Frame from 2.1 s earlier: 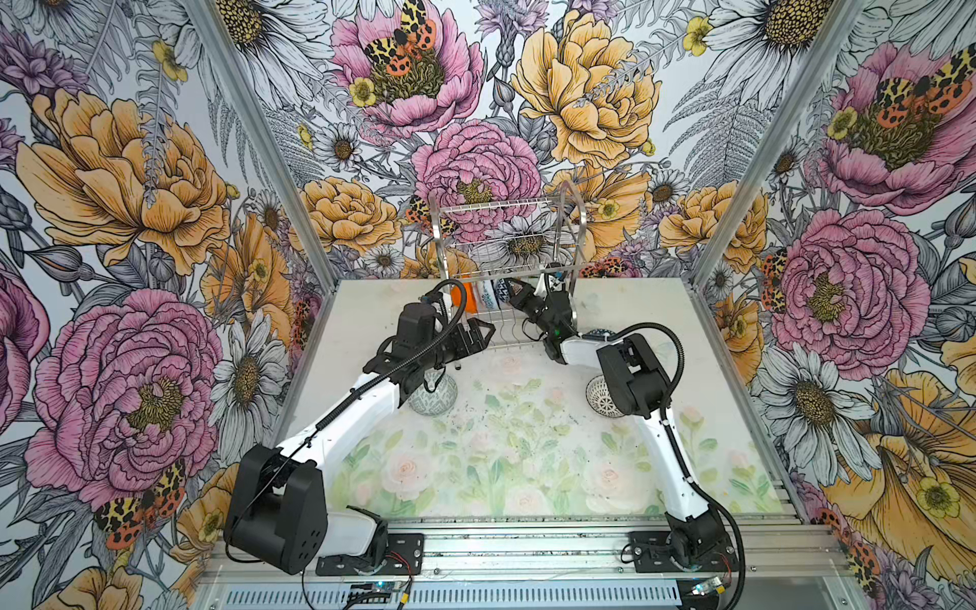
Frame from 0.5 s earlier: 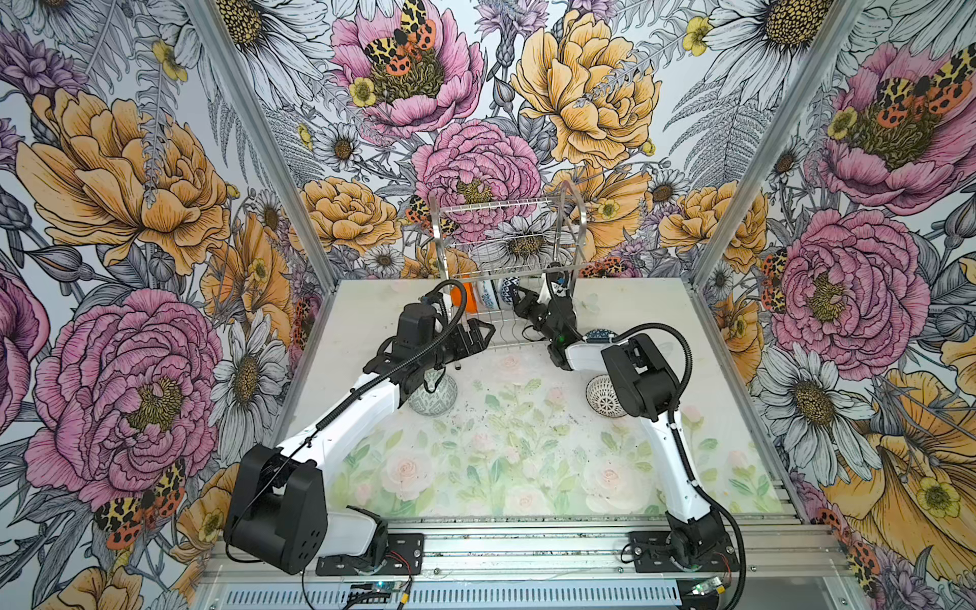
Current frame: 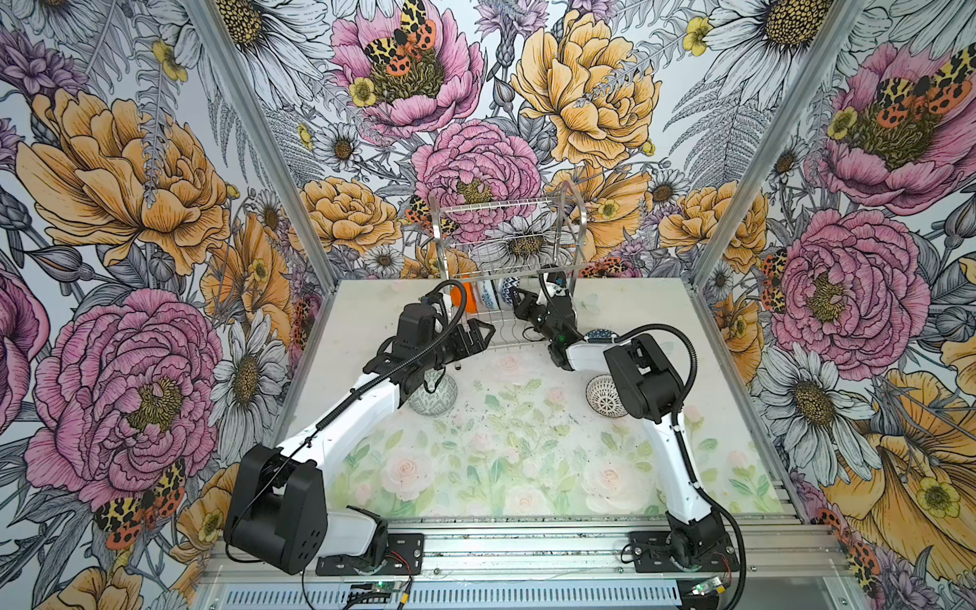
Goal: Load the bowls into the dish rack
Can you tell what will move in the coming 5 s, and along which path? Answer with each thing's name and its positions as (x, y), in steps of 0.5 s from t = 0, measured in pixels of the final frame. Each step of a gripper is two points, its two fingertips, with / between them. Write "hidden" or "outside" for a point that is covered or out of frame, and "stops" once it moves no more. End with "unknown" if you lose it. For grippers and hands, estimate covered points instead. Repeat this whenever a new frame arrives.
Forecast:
robot's left gripper: (466, 341)/(494, 329) (466, 341)/(494, 329) (466, 341)/(494, 329) (466, 341)/(494, 329) (466, 341)/(494, 329) (466, 341)/(494, 329) (466, 341)/(494, 329) (466, 342)/(494, 330) (460, 339)/(490, 327) (468, 357)/(499, 345) (494, 362)/(527, 356)
robot's right gripper: (512, 289)/(516, 290) (512, 290)/(517, 292) (511, 292)/(517, 293) (512, 296)/(519, 296) (515, 298)/(522, 299) (516, 301)/(524, 302) (518, 301)/(527, 301) (520, 307)/(528, 307) (514, 310)/(523, 310) (516, 315)/(535, 314) (542, 323)/(577, 321)

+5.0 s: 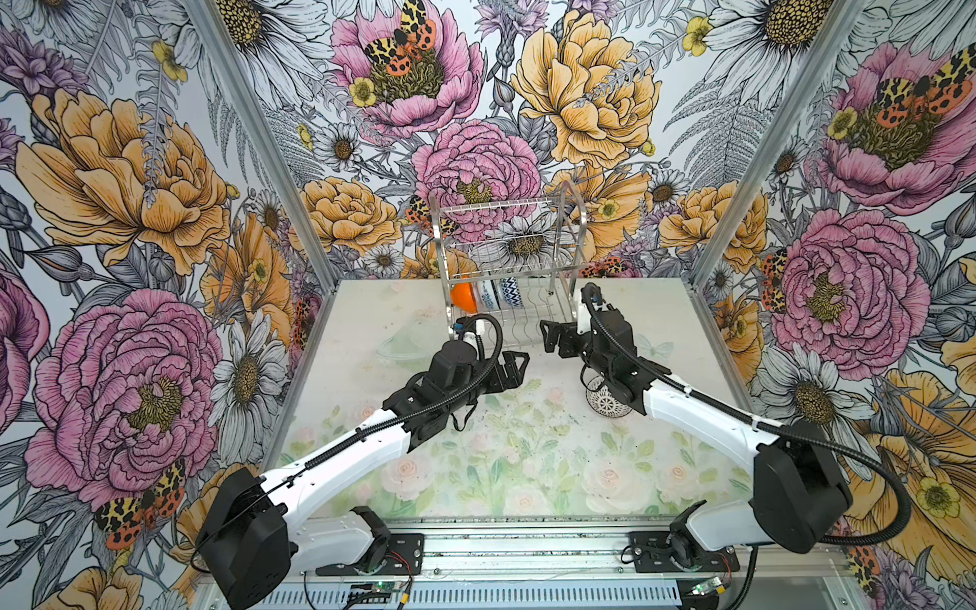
bowl with blue patterned inside and red patterned outside: hidden (604, 346) (604, 346) (603, 345) (603, 342) (609, 331) (594, 332) (538, 371) (515, 398) stops
robot's left gripper: (494, 362)/(527, 356) (522, 363)/(556, 360) (533, 356)/(569, 354) (537, 358)/(572, 358) (537, 358)/(572, 358) (534, 362)/(570, 362) (516, 356)/(554, 355) (475, 381)/(510, 374) (462, 391)/(495, 382) (460, 390)/(492, 381) (451, 387)/(482, 376)
robot's right gripper: (542, 323)/(577, 321) (613, 340)/(650, 349) (610, 340)/(636, 352) (612, 347)/(628, 353) (617, 346)/(622, 348) (624, 340)/(626, 341) (621, 327)/(623, 328) (558, 368)/(560, 367) (535, 393)/(538, 393) (528, 387)/(535, 386) (517, 368)/(538, 365)

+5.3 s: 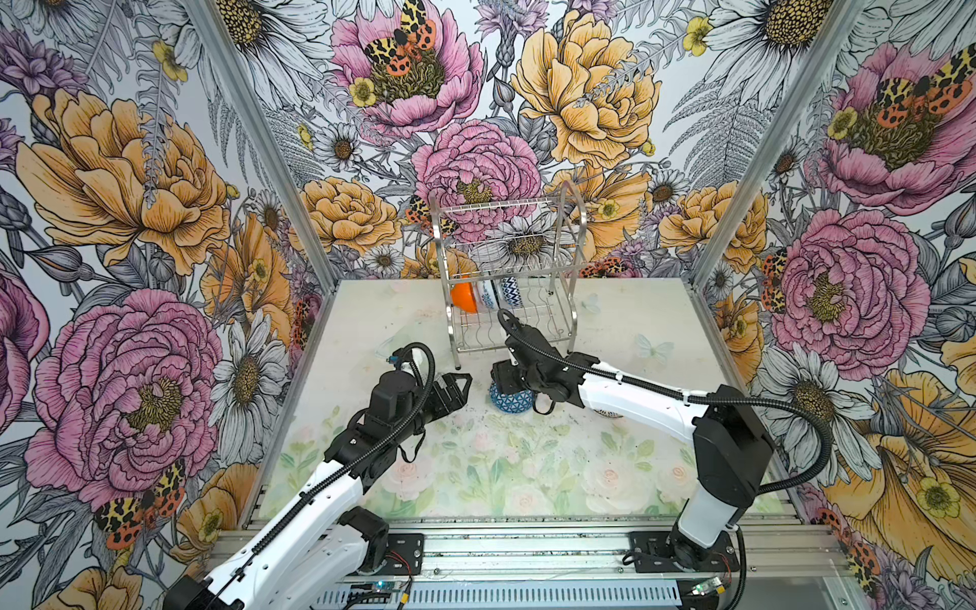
bowl with blue patterned inside and red patterned outside: (512, 393) hidden hidden hidden hidden hidden (515, 329) (498, 327) (492, 324) stops
robot's left gripper: (440, 392)/(470, 378) (437, 394)/(465, 378) (437, 396)/(465, 381) (435, 395)/(462, 379) (435, 395)/(462, 379) (435, 393)/(462, 377) (439, 367)/(469, 352) (442, 335)/(474, 323) stops
robot's right gripper: (492, 375)/(515, 368) (484, 398)/(504, 390) (484, 398)/(499, 391) (489, 394)/(493, 393) (491, 385)/(493, 384) (496, 373)/(498, 373) (503, 334)/(505, 334) (488, 323)/(489, 323) stops

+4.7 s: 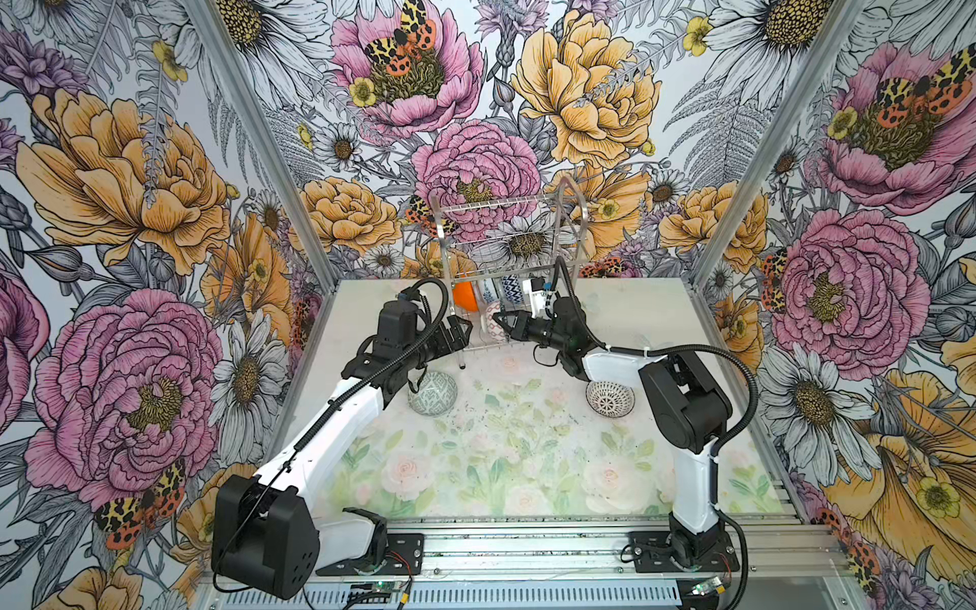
bowl with blue patterned inside and red patterned outside: (491, 323) (486, 322) (478, 323) stops
robot's right gripper: (493, 317)/(494, 317) (487, 316)/(488, 317) (476, 318)/(477, 318) (471, 316)/(472, 317) (472, 316)/(472, 316) (473, 316)/(474, 317) (473, 316)/(474, 317) (472, 318)/(473, 318) (469, 322)/(470, 322) stops

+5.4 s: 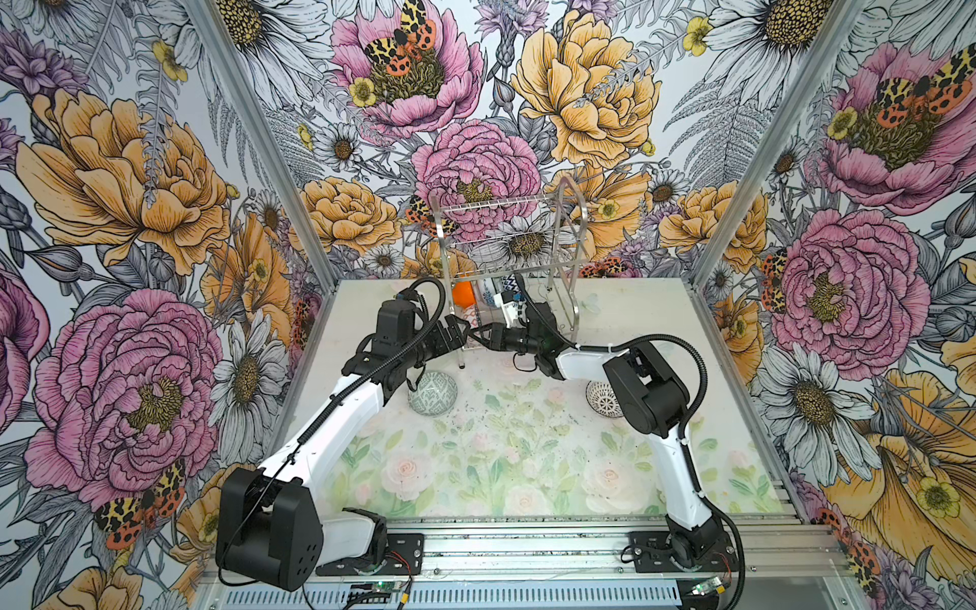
white bowl with dark lattice pattern: (610, 396) (610, 396) (610, 396) (610, 396) (610, 396) (610, 396) (610, 396) (606, 393) (576, 388) (531, 391) (517, 393)
robot's left gripper: (438, 339)/(469, 325) (438, 339)/(469, 325) (438, 339)/(469, 325) (450, 348)/(483, 337) (482, 368)/(518, 364) (523, 385)/(559, 387) (529, 382)/(565, 385) (523, 376)/(559, 378) (502, 373)/(536, 371) (480, 379)/(512, 372) (473, 379)/(504, 371)
robot's right gripper: (468, 333)/(473, 334) (473, 333)/(479, 333) (480, 332)/(493, 333) (496, 335)/(515, 335) (567, 345)/(602, 347) (617, 391)/(652, 404) (624, 401)/(643, 408) (623, 398)/(626, 399) (595, 387)/(596, 387) (541, 392)/(543, 392) (532, 390)/(537, 390)

